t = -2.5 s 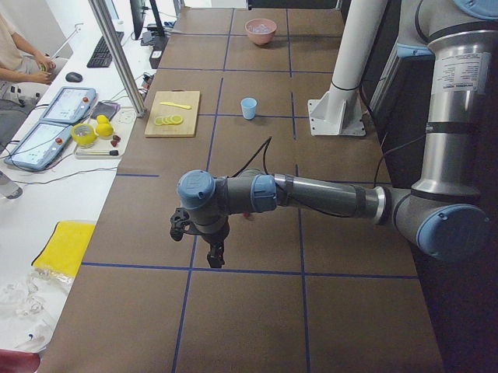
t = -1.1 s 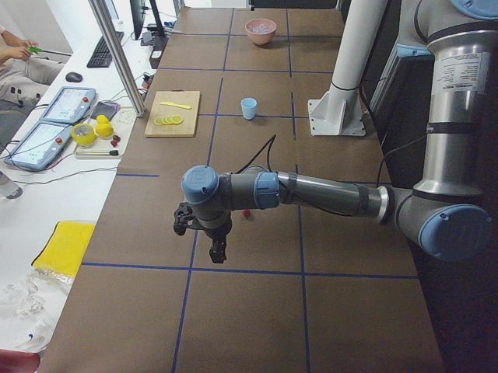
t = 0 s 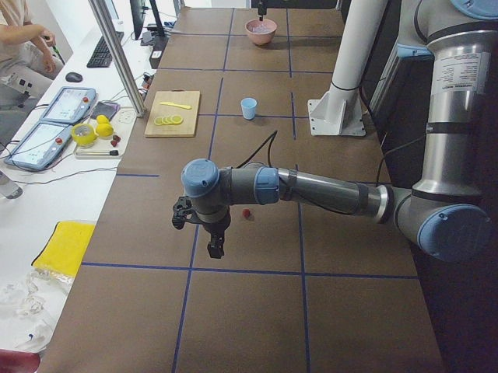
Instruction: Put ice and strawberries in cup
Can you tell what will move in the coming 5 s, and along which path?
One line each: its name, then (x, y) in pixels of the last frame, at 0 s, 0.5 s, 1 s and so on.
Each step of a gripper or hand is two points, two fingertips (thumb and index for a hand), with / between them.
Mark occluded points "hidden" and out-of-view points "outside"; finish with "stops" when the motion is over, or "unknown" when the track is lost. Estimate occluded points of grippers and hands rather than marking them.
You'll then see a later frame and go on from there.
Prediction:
right gripper: (260, 21)/(262, 21) (260, 24)/(263, 24) (260, 28)/(265, 27) stops
hand on the right: (49, 40)/(54, 44) (56, 31)/(61, 34) (63, 22)/(68, 24) (67, 17)/(72, 19) outside outside outside outside outside outside outside

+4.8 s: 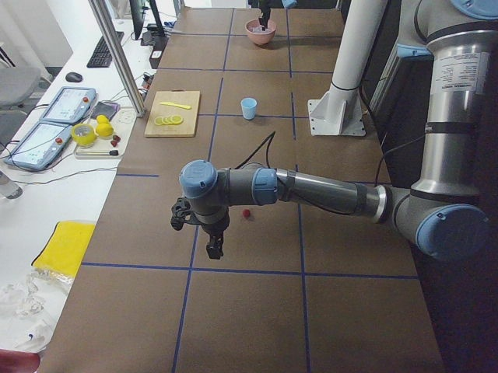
clear ice cube: (263, 30) (261, 27) (259, 24) (253, 34) (244, 57) (243, 85) (245, 99) hidden hidden hidden hidden
left gripper: (215, 259)/(216, 255) (214, 258)/(216, 254) (214, 258)/(216, 254) (214, 256)/(215, 252) (213, 252)/(215, 249) (213, 250)/(215, 246) stops
right gripper: (262, 30)/(265, 30) (260, 27)/(262, 26) (257, 24)/(260, 23) (252, 33)/(255, 33) (242, 56)/(246, 55) (241, 84)/(245, 83) (244, 98)/(248, 97) (245, 99)/(250, 98) (246, 101)/(253, 98) (246, 87)/(251, 85) (244, 64)/(248, 62)

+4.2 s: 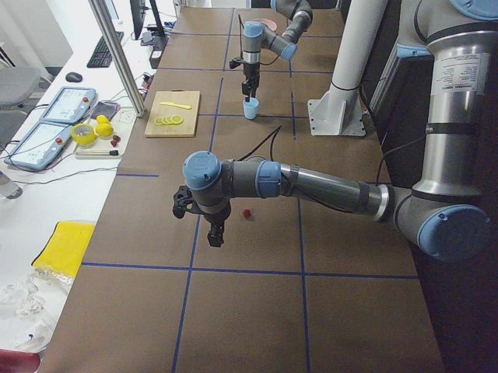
right gripper: (247, 101)/(254, 99) (245, 78)/(250, 76) (243, 55)/(246, 53) (245, 39)/(248, 38) (252, 31)/(255, 30) (259, 24)/(262, 23) (261, 22)/(263, 22) (261, 24)/(263, 24) stops

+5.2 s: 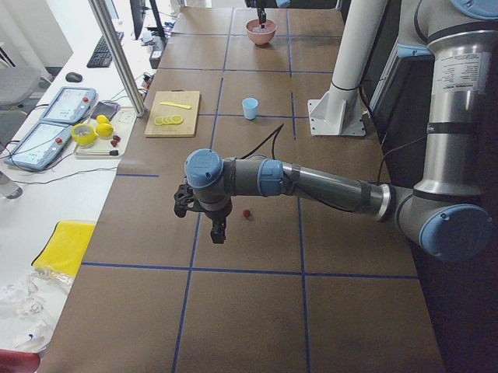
clear ice cube: (261, 30) (261, 28) (258, 29) (252, 36) (246, 42) (245, 64) (246, 89) (246, 101) (245, 103) hidden hidden
right gripper: (262, 29)/(264, 28) (260, 27)/(262, 27) (257, 29)/(259, 28) (251, 35)/(253, 35) (245, 42)/(247, 41) (244, 64)/(246, 63) (245, 89)/(247, 88) (245, 101)/(247, 100) (244, 91)/(247, 90) (243, 65)/(245, 63) (242, 38)/(244, 37)

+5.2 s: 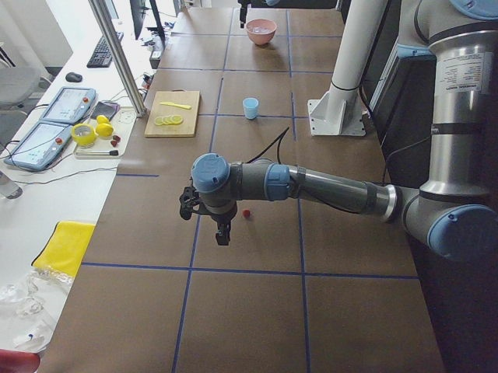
clear ice cube: (257, 30) (257, 30) (257, 30) (257, 30) (257, 30) (257, 30) (257, 30) (257, 30) (255, 28) (252, 22) (249, 17)
right gripper: (241, 28)/(244, 27) (251, 25)/(253, 24) (253, 26)/(254, 26) (254, 28)/(255, 27) (254, 30)/(256, 29) (255, 31)/(256, 30) (255, 31)/(257, 31) (256, 32)/(257, 31) (255, 29)/(256, 28) (251, 23)/(253, 22) (248, 17)/(249, 16)

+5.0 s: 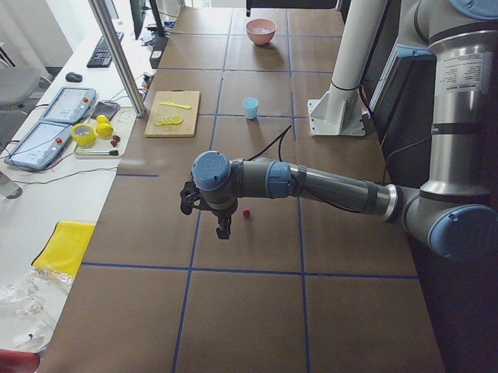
clear ice cube: (248, 16) (250, 43) (251, 70) (252, 92) (250, 95) (249, 99) hidden hidden hidden hidden hidden
left gripper: (223, 239)/(225, 235) (223, 239)/(225, 235) (223, 239)/(225, 235) (223, 239)/(225, 235) (223, 239)/(225, 235) (223, 239)/(225, 235) (223, 238)/(225, 235) (222, 238)/(224, 234) (222, 238)/(223, 234) (224, 225)/(225, 222) (226, 210)/(227, 207)
right gripper: (247, 16)/(249, 16) (249, 43)/(251, 42) (250, 70)/(252, 69) (251, 92)/(253, 91) (249, 95)/(252, 95) (247, 98)/(250, 98) (242, 89)/(246, 88) (236, 73)/(241, 71) (229, 56)/(236, 54) (232, 39)/(238, 35) (237, 21)/(240, 17)
hand on the right: outside outside outside outside outside outside outside outside (75, 16)/(80, 21) (70, 30)/(74, 35) (64, 46)/(67, 51)

